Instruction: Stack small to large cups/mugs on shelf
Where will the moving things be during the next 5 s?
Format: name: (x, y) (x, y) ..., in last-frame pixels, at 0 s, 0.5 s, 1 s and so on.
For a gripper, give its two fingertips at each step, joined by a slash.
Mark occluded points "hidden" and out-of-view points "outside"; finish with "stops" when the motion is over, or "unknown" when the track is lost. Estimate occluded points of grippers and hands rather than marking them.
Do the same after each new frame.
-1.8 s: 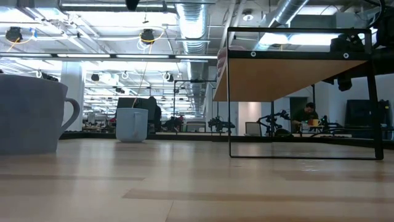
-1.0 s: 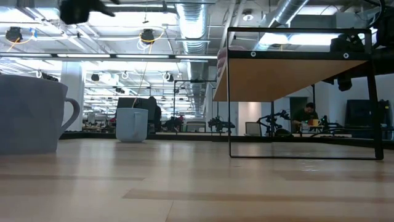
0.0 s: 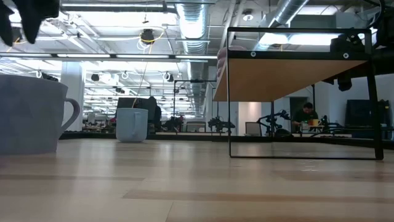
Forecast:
robot's left gripper: (9, 44)/(28, 42) (12, 60)/(29, 58) outside/(5, 45) outside/(5, 55) outside outside/(4, 76) outside outside outside stops

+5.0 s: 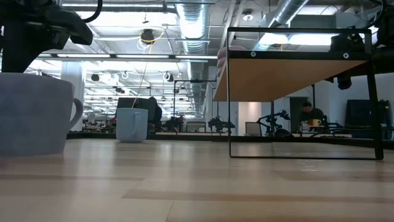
large gray mug: (33, 114) (33, 114) (34, 113) (35, 113) (36, 113) (36, 113) (37, 113) (37, 113) (39, 113) (38, 112) (55, 113)
robot's left gripper: outside/(1, 83) outside outside outside/(1, 84) outside/(7, 85) (2, 85)/(10, 86) (3, 85)/(12, 86) (3, 85)/(12, 86) (4, 88)/(12, 89) outside/(0, 102) (29, 105)/(30, 105)

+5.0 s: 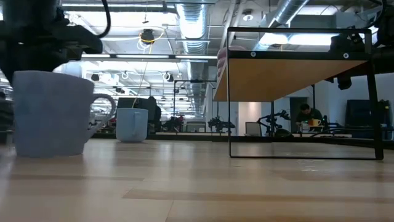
large gray mug: (55, 113) (97, 114) (150, 92) (185, 31) (200, 13) (215, 23) (224, 33) (232, 42) (234, 43) (236, 45) (238, 45)
robot's left gripper: (29, 105)/(30, 105) (77, 109)/(78, 109) (136, 91)/(136, 91) (172, 33)/(173, 33) (183, 20)/(184, 20) (204, 26)/(205, 25) (211, 41)/(211, 41) (214, 47)/(214, 46) (220, 54)/(220, 54) (218, 53)/(219, 52) (219, 52)/(221, 51)

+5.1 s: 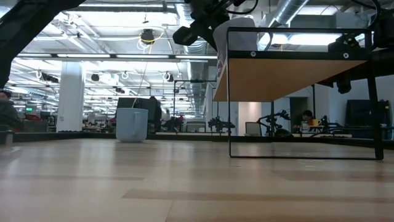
large gray mug: (238, 44) (238, 46) (236, 48) (240, 48) (242, 48) (244, 47) stops
robot's left gripper: (219, 52)/(221, 51) (219, 53)/(221, 52) (218, 53)/(222, 51) (219, 53)/(223, 50) (225, 51)/(229, 48) (225, 51)/(229, 48) (225, 51)/(229, 48) (225, 51)/(229, 48) (225, 51)/(229, 48) (224, 52)/(232, 47) (225, 51)/(233, 46)

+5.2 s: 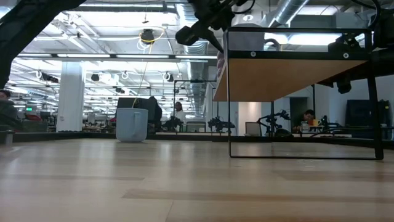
robot's left gripper: (222, 52)/(230, 47) (221, 53)/(229, 48) (221, 50)/(229, 44) (209, 26)/(215, 21) (169, 7)/(175, 5) (157, 17)/(161, 16) (144, 12)/(149, 11) outside outside outside (126, 42)/(130, 41)

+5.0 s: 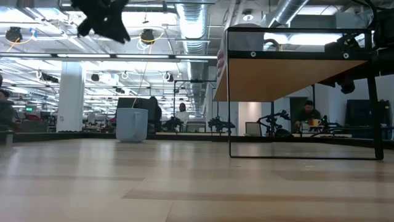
robot's left gripper: (126, 42)/(130, 41) (135, 70)/(139, 69) (132, 93)/(136, 91) (124, 96)/(128, 95) (124, 96)/(128, 95) (124, 96)/(128, 95) (124, 96)/(128, 95) (124, 96)/(129, 95) (114, 100)/(120, 99) (113, 100)/(121, 98) (130, 94)/(136, 93)

